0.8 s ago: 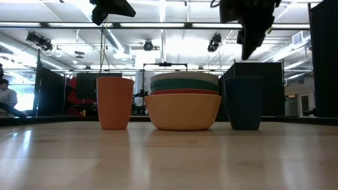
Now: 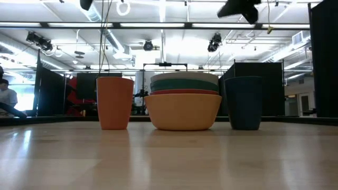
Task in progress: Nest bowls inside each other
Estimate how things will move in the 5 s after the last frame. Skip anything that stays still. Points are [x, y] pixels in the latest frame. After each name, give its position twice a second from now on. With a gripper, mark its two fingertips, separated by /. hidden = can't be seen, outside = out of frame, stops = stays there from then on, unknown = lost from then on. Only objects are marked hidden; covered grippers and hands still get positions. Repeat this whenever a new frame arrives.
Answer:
robot's left gripper: outside outside outside outside outside outside outside outside [79, 6]/[79, 6] [83, 23]/[83, 23] [85, 42]/[85, 42]
robot's right gripper: [221, 23]/[221, 23] [228, 17]/[228, 17] [226, 7]/[226, 7] outside outside [271, 0]/[271, 0] [276, 18]/[276, 18] [271, 22]/[271, 22] [264, 39]/[264, 39] [262, 49]/[262, 49] [261, 62]/[261, 62]

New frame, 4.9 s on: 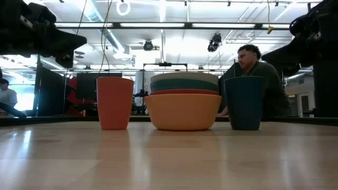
robot's left gripper: [85, 39]/[85, 39] [87, 48]/[87, 48] stops
robot's right gripper: [261, 59]/[261, 59] [261, 68]/[261, 68] [260, 63]/[260, 63] stops

